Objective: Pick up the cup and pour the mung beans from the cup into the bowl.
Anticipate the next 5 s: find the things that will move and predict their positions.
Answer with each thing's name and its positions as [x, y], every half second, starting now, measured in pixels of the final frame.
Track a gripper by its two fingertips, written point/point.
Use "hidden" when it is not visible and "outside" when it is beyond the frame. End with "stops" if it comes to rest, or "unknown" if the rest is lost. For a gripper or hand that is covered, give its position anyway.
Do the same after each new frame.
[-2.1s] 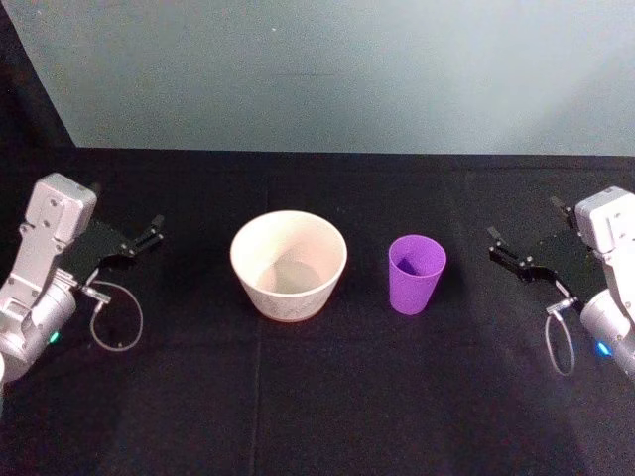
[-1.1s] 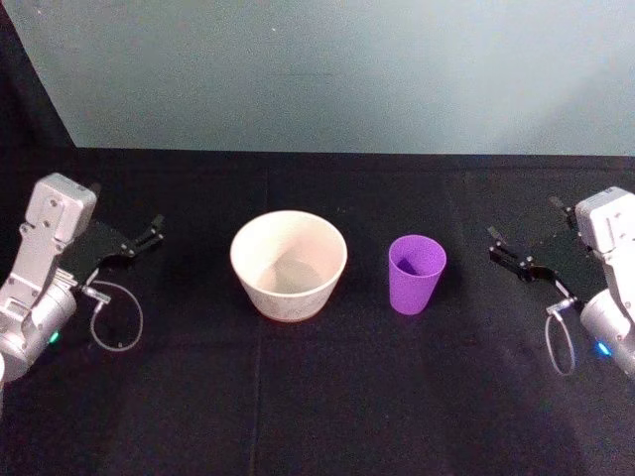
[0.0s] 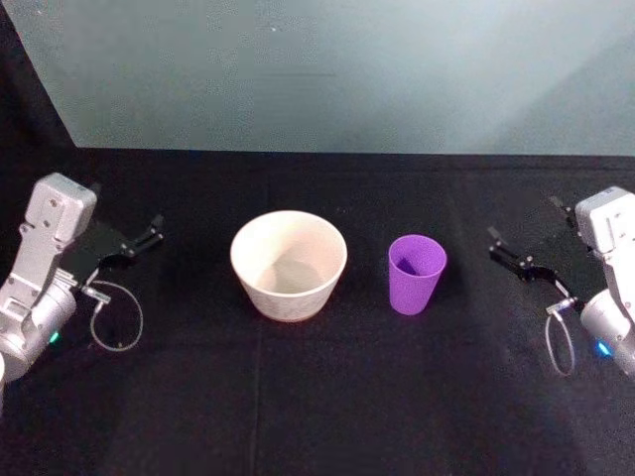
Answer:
purple plastic cup: [415, 275] [415, 275] [416, 275] [417, 275] [418, 275] [415, 273] [408, 271] [409, 269] [405, 270] [404, 264] [410, 228]
robot's right gripper: [493, 231]/[551, 201] [493, 231]/[551, 201] [493, 231]/[551, 201] [484, 274]/[537, 241] [445, 317]/[489, 276] [415, 290]/[458, 250] [391, 284]/[433, 247] [378, 280]/[420, 244] [375, 271]/[417, 238] [376, 268]/[408, 242] [381, 229]/[416, 202]

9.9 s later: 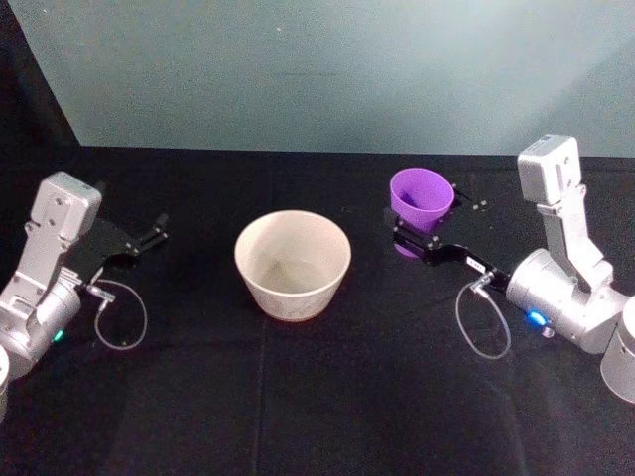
purple plastic cup: [419, 211] [419, 211] [404, 209] [381, 205] [358, 200] [337, 197] [326, 203] [319, 208] [314, 212] stops
mung beans: hidden hidden [403, 216] hidden hidden hidden hidden hidden [295, 236] [293, 245] [291, 255]
robot's right gripper: [385, 212]/[420, 185] [385, 212]/[420, 185] [374, 220]/[408, 187] [355, 218]/[382, 177] [337, 220]/[352, 173] [323, 218]/[329, 171] [313, 223]/[309, 179] [307, 228]/[296, 186] [306, 232]/[290, 193] stops

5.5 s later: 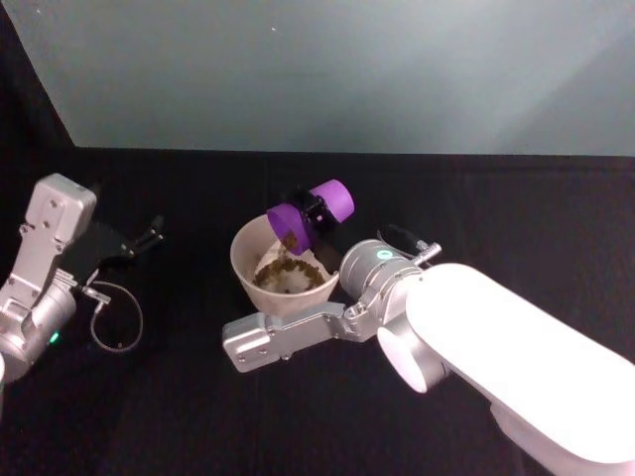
purple plastic cup: [310, 216] [313, 215] [316, 213] [317, 207] [315, 202] [315, 198] [327, 185] [353, 161] [383, 141] [397, 170] [398, 206]
robot's right gripper: [304, 235]/[285, 198] [307, 232]/[287, 196] [309, 232]/[285, 199] [314, 224]/[284, 196] [317, 216]/[279, 197] [316, 213]/[277, 195] [325, 199]/[305, 164] [346, 170]/[354, 125] [359, 157]/[394, 116] [370, 179]/[409, 149] [366, 217]/[401, 194]

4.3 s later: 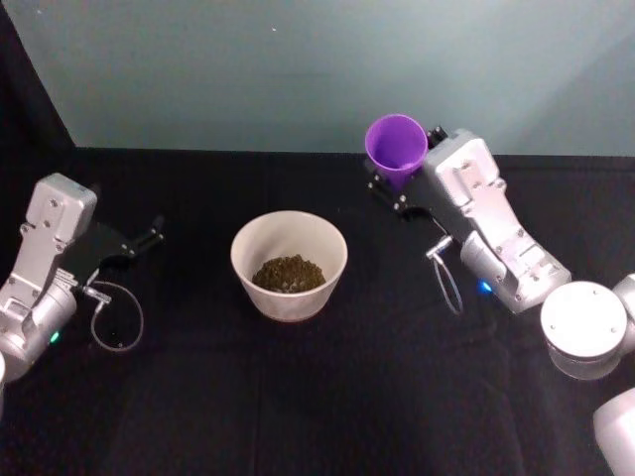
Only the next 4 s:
purple plastic cup: [396, 153] [398, 196] [398, 220] [398, 240] [397, 242] [397, 245] stops
robot's right gripper: [371, 164]/[410, 130] [369, 203]/[405, 179] [368, 232]/[402, 210] [371, 239]/[405, 216] [367, 240]/[414, 209] [384, 199]/[434, 167] [440, 171]/[496, 147] [451, 213]/[505, 194] [451, 222]/[505, 204]

